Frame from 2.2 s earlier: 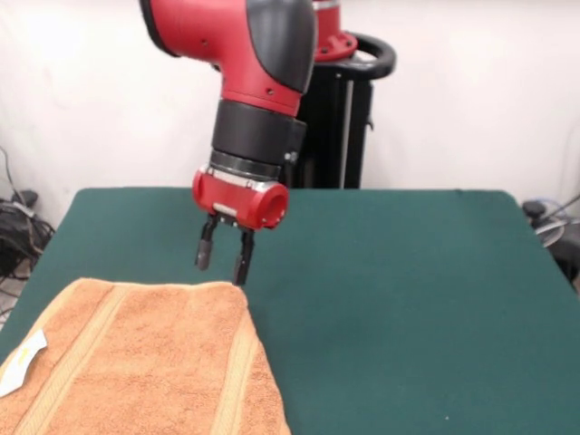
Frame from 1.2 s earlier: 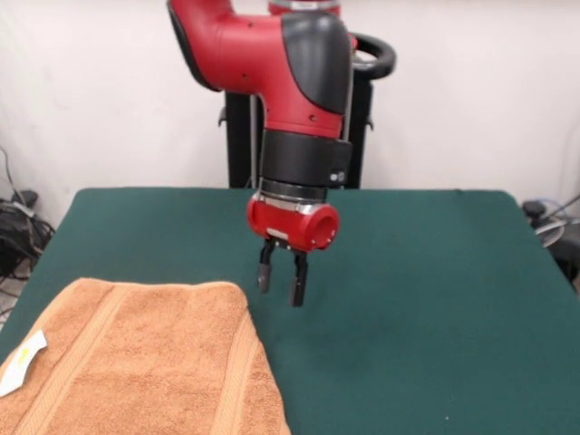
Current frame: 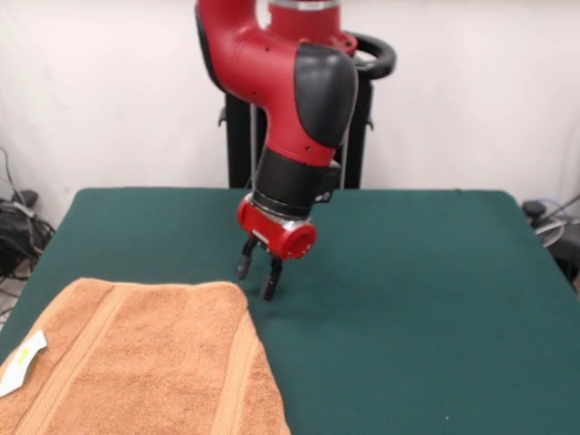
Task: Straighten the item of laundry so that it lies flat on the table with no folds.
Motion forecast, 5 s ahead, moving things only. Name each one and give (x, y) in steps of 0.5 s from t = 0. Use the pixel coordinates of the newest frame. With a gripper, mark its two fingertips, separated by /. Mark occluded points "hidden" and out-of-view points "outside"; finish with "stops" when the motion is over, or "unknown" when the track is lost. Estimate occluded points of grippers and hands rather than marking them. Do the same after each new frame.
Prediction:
gripper: (263, 294)/(245, 279) (245, 287)/(228, 272) (237, 290)/(220, 275) (245, 300)/(228, 287) (253, 301)/(235, 289) (276, 300)/(254, 290) (277, 303)/(251, 293) (263, 298)/(237, 286) (238, 291)/(215, 278) (222, 294)/(201, 280) (220, 303)/(199, 291)

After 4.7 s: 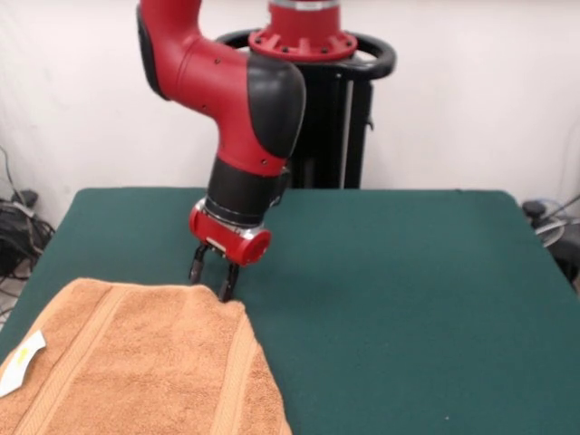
orange towel: (142, 368) (142, 368) (142, 368) (145, 369) (153, 375) (160, 379) stops
gripper: (220, 297)/(199, 283) (220, 303)/(198, 293) (221, 306)/(200, 297) (224, 312)/(204, 305) (271, 335)/(249, 334) (306, 345)/(284, 343) (311, 350)/(286, 346) (303, 351)/(278, 347) (307, 353)/(279, 351) stops

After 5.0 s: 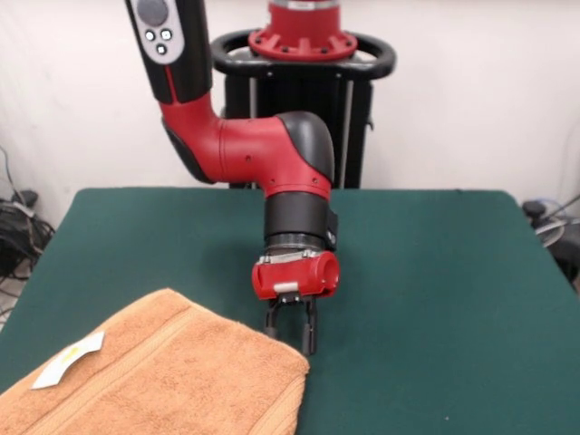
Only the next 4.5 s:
gripper: (307, 352)/(279, 352) (306, 353)/(279, 354) (303, 364)/(275, 365) (302, 372)/(274, 373) (292, 378)/(274, 378) (278, 381)/(278, 381) (277, 381)/(277, 381) (275, 380)/(275, 380) (274, 379)/(274, 379) (303, 375)/(303, 375)

